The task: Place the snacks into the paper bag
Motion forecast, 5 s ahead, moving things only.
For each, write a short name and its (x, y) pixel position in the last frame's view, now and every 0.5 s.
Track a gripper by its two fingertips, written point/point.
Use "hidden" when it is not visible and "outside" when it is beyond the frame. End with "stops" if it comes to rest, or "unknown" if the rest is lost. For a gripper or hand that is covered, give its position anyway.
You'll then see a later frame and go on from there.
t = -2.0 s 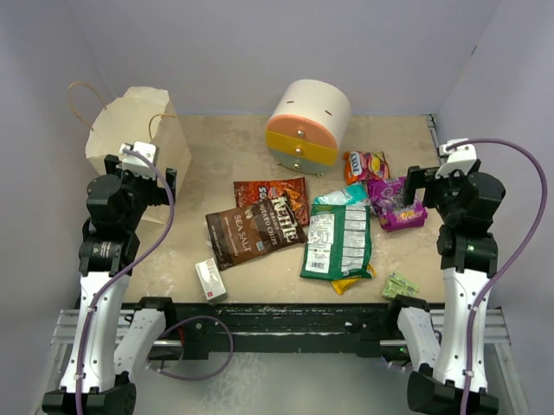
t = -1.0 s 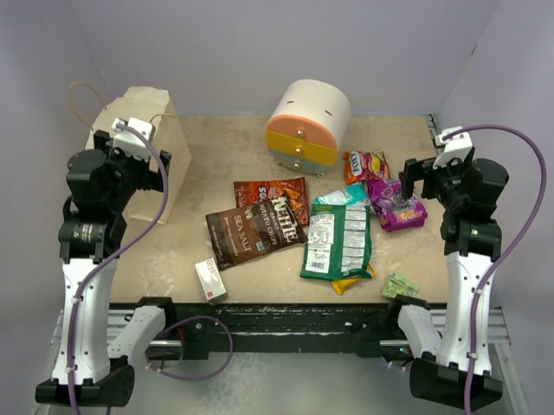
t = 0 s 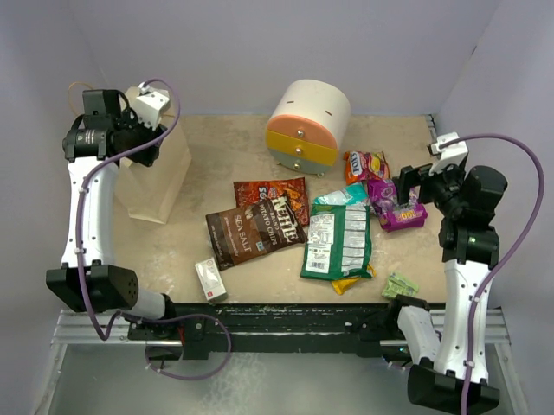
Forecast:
paper bag: (142, 152) (146, 152) (179, 150) (189, 149) stops
robot's left gripper: (142, 145)/(158, 154) (163, 150)/(163, 150) (195, 153)/(195, 153) (200, 151)/(209, 161) (172, 131)/(198, 156) (170, 136)/(198, 160) stops
robot's right gripper: (395, 177)/(431, 165) (395, 177)/(431, 166) (394, 178)/(429, 167) (387, 190)/(416, 175) (389, 234)/(409, 212) (396, 270)/(409, 253) (386, 276)/(397, 262) (392, 277)/(402, 262) (394, 271)/(399, 263) (381, 255)/(381, 255) (392, 265)/(400, 248)

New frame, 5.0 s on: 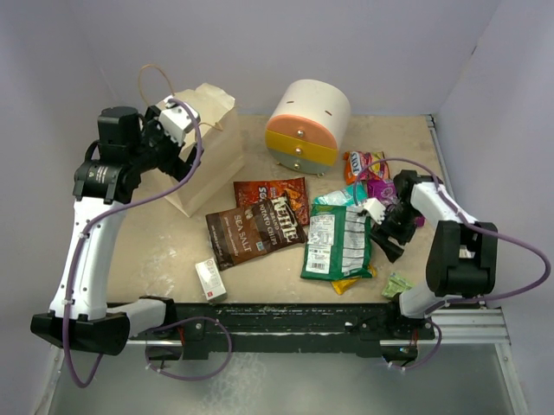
small light green snack packet: (399, 287) (399, 287) (399, 287) (399, 287) (399, 287) (399, 287) (399, 287) (399, 287) (399, 287) (398, 287) (389, 272)
robot's left gripper: (173, 137)/(200, 161) (174, 140)/(201, 163) (174, 140)/(201, 164) (177, 140)/(203, 164) (232, 142)/(247, 174) (341, 229)/(327, 258) (385, 262)/(366, 283) (390, 280)/(373, 296) (395, 291)/(383, 302) (389, 296)/(387, 297) (381, 275)/(381, 275)
robot's right gripper: (391, 261)/(399, 245) (392, 279)/(401, 261) (390, 280)/(397, 267) (382, 272)/(386, 264) (384, 232)/(395, 220) (404, 196)/(423, 192) (415, 193)/(435, 193) stops

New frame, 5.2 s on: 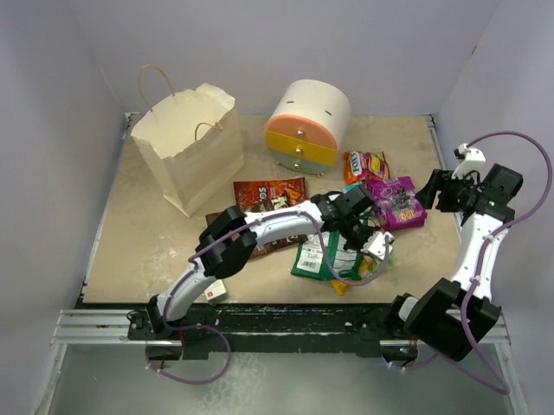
small light green snack packet: (383, 260) (389, 256) (390, 256) (388, 258) (387, 260) (349, 208) (311, 154) (231, 108) (178, 107) (177, 127) hidden
robot's left gripper: (375, 259)/(375, 259) (369, 252)/(365, 258) (380, 239)/(373, 255) (379, 242)/(373, 256) (376, 249)/(376, 249) (370, 228)/(370, 228) (298, 159)/(298, 159) (207, 95)/(207, 95) (154, 122)/(154, 122) (161, 130)/(161, 130) (166, 142)/(166, 143)

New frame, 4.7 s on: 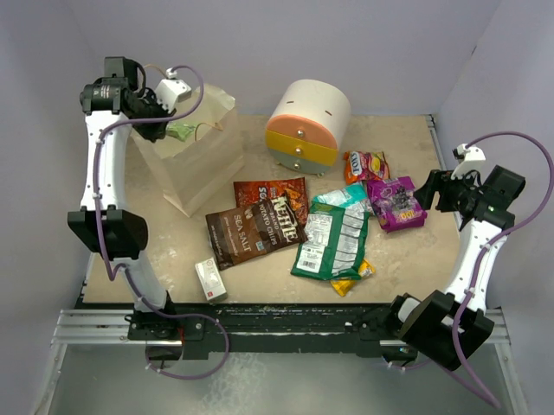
robot's left gripper: (164, 136)/(164, 136) (166, 141)/(168, 143) (151, 113)/(164, 130) (160, 85)/(188, 107) (204, 114)/(226, 142) (307, 226)/(296, 257) (347, 289)/(331, 309) (347, 277)/(334, 297) (345, 271)/(334, 292) (350, 277)/(341, 296) (351, 276)/(352, 299)
robot's right gripper: (415, 193)/(439, 191) (415, 193)/(439, 191) (415, 193)/(439, 191) (407, 200)/(430, 195) (373, 237)/(386, 221) (374, 205)/(393, 196) (384, 200)/(405, 193) stops

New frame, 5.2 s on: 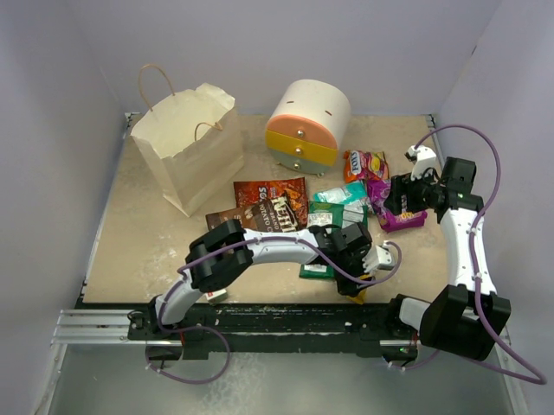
yellow candy packet: (357, 286) (355, 280) (340, 285) (314, 265) (248, 156) (190, 98) (180, 102) (198, 127) hidden hidden hidden
robot's left gripper: (351, 275)/(354, 296) (351, 279)/(351, 286) (335, 290)/(335, 293) (314, 272)/(313, 273) (260, 161)/(260, 162) (180, 90)/(181, 91) (182, 105)/(182, 105) (200, 139)/(200, 140) (191, 149)/(195, 153) (173, 113)/(197, 130) (164, 98)/(196, 115)
robot's right gripper: (385, 203)/(406, 196) (384, 204)/(406, 198) (385, 205)/(407, 198) (385, 205)/(407, 198) (386, 205)/(407, 198) (386, 206)/(408, 199) (386, 206)/(408, 199) (387, 206)/(409, 199) (387, 206)/(409, 199) (388, 202)/(410, 196) (378, 174)/(399, 168)

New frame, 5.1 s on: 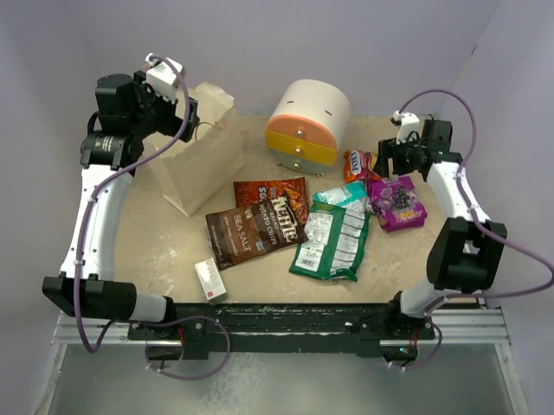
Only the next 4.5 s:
orange candy bag: (366, 167) (366, 167) (367, 166) (373, 159) (375, 152) (355, 171) (339, 193) (337, 198) (325, 186) (301, 166)
robot's left gripper: (167, 101)/(198, 118) (167, 104)/(199, 122) (171, 105)/(202, 124) (194, 113)/(221, 137) (234, 124)/(251, 152) (288, 155)/(290, 187) (320, 173)/(313, 206) (330, 184)/(325, 205) (325, 195)/(325, 197) (299, 181)/(299, 182)
robot's right gripper: (374, 170)/(394, 164) (351, 165)/(370, 161) (360, 171)/(365, 170) (369, 162)/(369, 162) (377, 148)/(378, 148) (357, 172)/(357, 171) (338, 187)/(338, 187) (335, 192)/(335, 192) (337, 192)/(338, 190) (345, 181)/(353, 171)

